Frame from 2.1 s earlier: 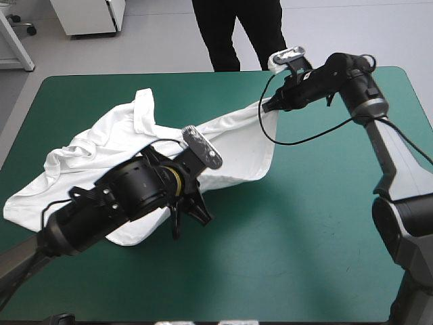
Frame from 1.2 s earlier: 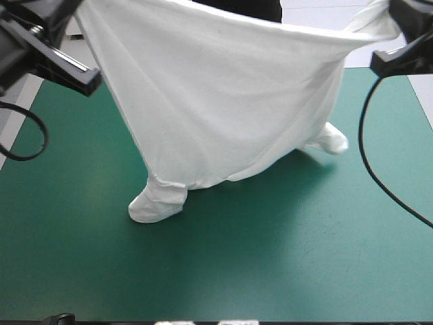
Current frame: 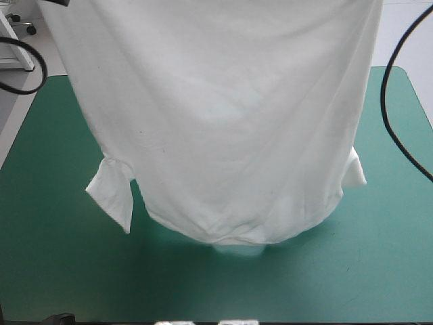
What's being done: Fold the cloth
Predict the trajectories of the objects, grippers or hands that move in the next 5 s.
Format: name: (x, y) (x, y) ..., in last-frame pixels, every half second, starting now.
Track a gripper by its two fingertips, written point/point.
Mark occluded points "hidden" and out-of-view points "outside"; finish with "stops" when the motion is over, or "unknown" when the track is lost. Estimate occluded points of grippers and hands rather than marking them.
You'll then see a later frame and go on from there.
white T-shirt: (220, 104) (225, 75) (232, 77) (245, 122) (241, 157) (242, 189) (244, 215) (245, 218) stops
left gripper: outside outside outside (164, 101)/(167, 104) (156, 185)/(158, 189) (152, 235)/(154, 239) (146, 267)/(150, 272) (136, 267)/(147, 279) (128, 262)/(143, 278) (142, 264)/(142, 285) (151, 268)/(144, 293)
right gripper: outside outside outside (322, 79)/(323, 83) (334, 188)/(336, 192) (340, 246)/(341, 250) (344, 270)/(346, 278) (347, 230)/(350, 252) (356, 209)/(360, 238) (355, 228)/(360, 257) (348, 247)/(354, 276)

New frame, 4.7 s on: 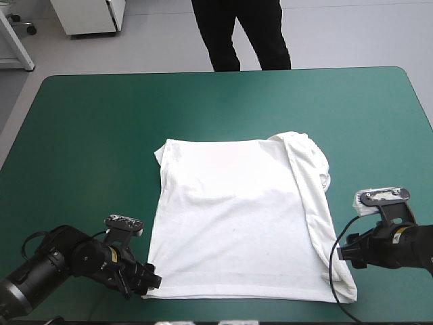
white T-shirt: (246, 220) (246, 220) (246, 220) (246, 220) (246, 220) (246, 189) (245, 136) (212, 100) (231, 110) (236, 84) (232, 46)
left gripper: (150, 267)/(143, 291) (152, 269)/(145, 294) (155, 270)/(146, 293) (157, 272)/(149, 292) (163, 282)/(160, 287) (178, 203)/(176, 207) (128, 56)/(128, 61) outside outside outside outside
right gripper: (352, 237)/(358, 265) (346, 252)/(353, 280) (343, 273)/(351, 300) (346, 275)/(353, 297) (346, 286)/(348, 291) (330, 208)/(332, 213) (381, 72)/(382, 79) outside outside outside outside

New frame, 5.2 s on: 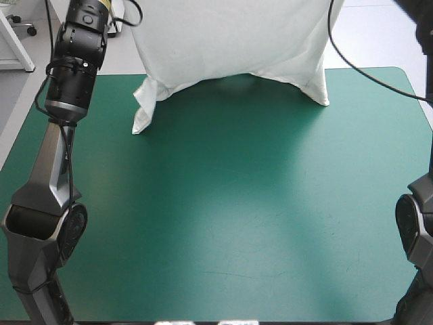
white T-shirt: (230, 35) (233, 97) (235, 143) (234, 165) (233, 182) (233, 187) stops
left gripper: outside (156, 82)/(156, 86) (150, 188)/(150, 192) (142, 241)/(141, 246) (129, 274)/(128, 279) (126, 264)/(123, 278) (125, 247)/(118, 273) (134, 192)/(128, 217) (145, 137)/(139, 161) (152, 145)/(149, 167) (159, 153)/(158, 172)
right gripper: outside (325, 99)/(326, 103) (330, 191)/(332, 195) (336, 234)/(338, 238) (340, 270)/(342, 274) (347, 246)/(350, 259) (354, 211)/(358, 237) (362, 181)/(364, 207) (368, 152)/(369, 179) (364, 150)/(366, 176) (357, 147)/(359, 172)

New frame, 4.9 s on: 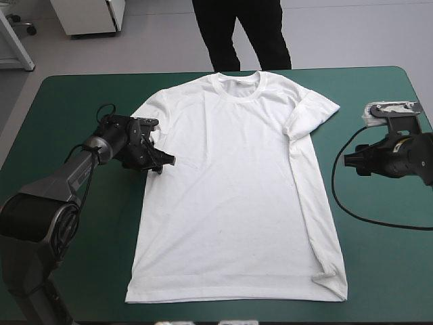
white T-shirt: (233, 190) (233, 190) (233, 190) (233, 190) (233, 190) (227, 177) (229, 134) (232, 131) (235, 130) (240, 131) (244, 138)
left gripper: (159, 152)/(158, 173) (156, 161)/(155, 171) (155, 167)/(154, 170) (155, 166)/(153, 170) (153, 166)/(152, 169) (129, 129)/(128, 133) (90, 85)/(90, 91) (103, 72)/(103, 77) (117, 75)/(117, 81) (134, 101)/(133, 105) (148, 134)/(146, 138)
right gripper: (361, 148)/(363, 173) (331, 141)/(332, 163) (311, 140)/(312, 159) (309, 149)/(310, 164) (309, 159)/(311, 163) (318, 115)/(320, 120) (346, 86)/(348, 92) (346, 64)/(347, 69) (341, 64)/(342, 69) (332, 93)/(333, 97) (328, 129)/(330, 133)

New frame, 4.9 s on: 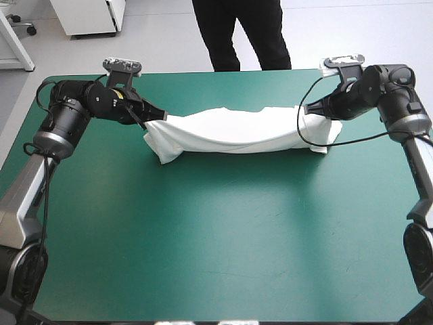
white T-shirt: (244, 132) (246, 154) (250, 180) (252, 191) (250, 194) stops
left gripper: (147, 120)/(145, 124) (150, 173)/(149, 177) (149, 210)/(148, 215) (150, 231)/(148, 237) (145, 189)/(137, 215) (141, 168)/(136, 197) (141, 167)/(137, 196) (141, 167)/(137, 196) (141, 169)/(136, 198) (139, 170)/(134, 199) (135, 173)/(129, 201)
right gripper: (325, 114)/(327, 118) (337, 170)/(339, 174) (344, 216)/(347, 220) (345, 228)/(348, 233) (359, 156)/(361, 180) (359, 149)/(357, 167) (351, 156)/(349, 170) (352, 166)/(351, 170) (340, 156)/(340, 160) (294, 163)/(295, 167) (289, 152)/(287, 166)

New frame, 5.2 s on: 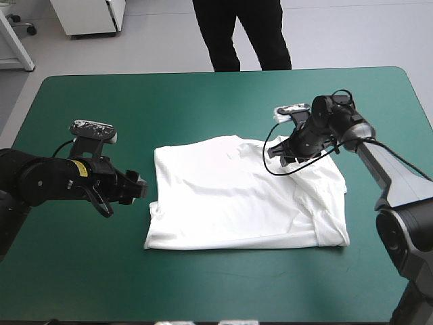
white T-shirt: (248, 195) (248, 195) (248, 195) (248, 195) (248, 195) (247, 195) (247, 195) (242, 202) (246, 180) (249, 176) (250, 175)
left gripper: (133, 173)/(128, 202) (138, 188)/(133, 215) (160, 218)/(155, 242) (162, 230)/(160, 240) (161, 235)/(159, 239) (159, 236)/(157, 240) (156, 237)/(154, 241) (143, 235)/(141, 240) (146, 196)/(145, 201) (160, 172)/(158, 177) (168, 159)/(167, 164)
right gripper: (288, 148)/(284, 165) (318, 127)/(324, 150) (343, 128)/(349, 154) (344, 190)/(348, 216) (337, 219)/(339, 242) (334, 226)/(335, 240) (336, 233)/(337, 237) (337, 223)/(338, 227) (336, 188)/(337, 193) (328, 167)/(330, 171) (323, 156)/(325, 160)

